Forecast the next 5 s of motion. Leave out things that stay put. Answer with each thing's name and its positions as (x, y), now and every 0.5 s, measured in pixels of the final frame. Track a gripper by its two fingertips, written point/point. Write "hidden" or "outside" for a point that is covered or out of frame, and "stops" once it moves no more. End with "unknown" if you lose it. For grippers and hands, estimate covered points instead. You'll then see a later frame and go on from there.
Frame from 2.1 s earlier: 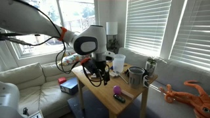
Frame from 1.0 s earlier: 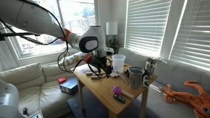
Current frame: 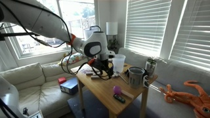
gripper: (110, 78)/(102, 74) (110, 80)/(102, 76) (109, 81)/(101, 77) (109, 81)/(101, 77) (107, 82)/(99, 78) (105, 84)/(98, 79) (104, 84)/(97, 79) (103, 83)/(96, 77) (100, 81)/(92, 76) (97, 84)/(89, 79) (96, 84)/(89, 79)

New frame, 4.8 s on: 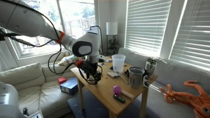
gripper: (96, 84)/(89, 79) (96, 84)/(89, 78) (97, 84)/(89, 79) (97, 83)/(90, 78) (96, 83)/(89, 77) (96, 83)/(89, 77) (96, 83)/(90, 78) (95, 83)/(89, 77) (94, 82)/(89, 77) (93, 81)/(89, 75) (93, 80)/(90, 74)

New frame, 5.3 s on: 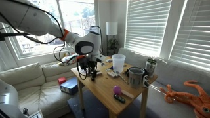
gripper: (93, 80)/(90, 74) (92, 80)/(90, 74) (92, 80)/(90, 74) (92, 80)/(90, 74) (92, 80)/(90, 74) (92, 80)/(89, 73) (91, 79)/(89, 73) (87, 76)/(86, 70) (86, 74)/(85, 69) (87, 74)/(86, 70) (88, 75)/(87, 72)

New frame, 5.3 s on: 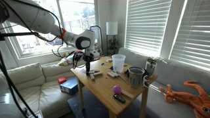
light wooden block: (91, 73) (91, 72) (91, 70) (91, 71) (94, 73) (96, 78) (97, 81) stops
gripper: (87, 74)/(87, 73) (87, 72)/(87, 71) (87, 71)/(86, 70) (88, 73)/(88, 71) (90, 75)/(90, 73) (92, 81)/(92, 79) (93, 84)/(93, 82) (94, 85)/(92, 80) (95, 86)/(92, 78) (97, 84)/(94, 76) (97, 84)/(93, 76)

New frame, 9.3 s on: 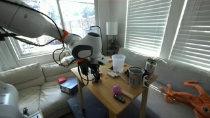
gripper: (96, 82)/(93, 74) (96, 81)/(93, 74) (97, 80)/(93, 72) (94, 72)/(92, 65) (93, 66)/(93, 60) (94, 70)/(94, 64) (94, 71)/(94, 65) (94, 71)/(95, 66) (94, 72)/(95, 68) (94, 71)/(95, 69) (96, 70)/(97, 68)

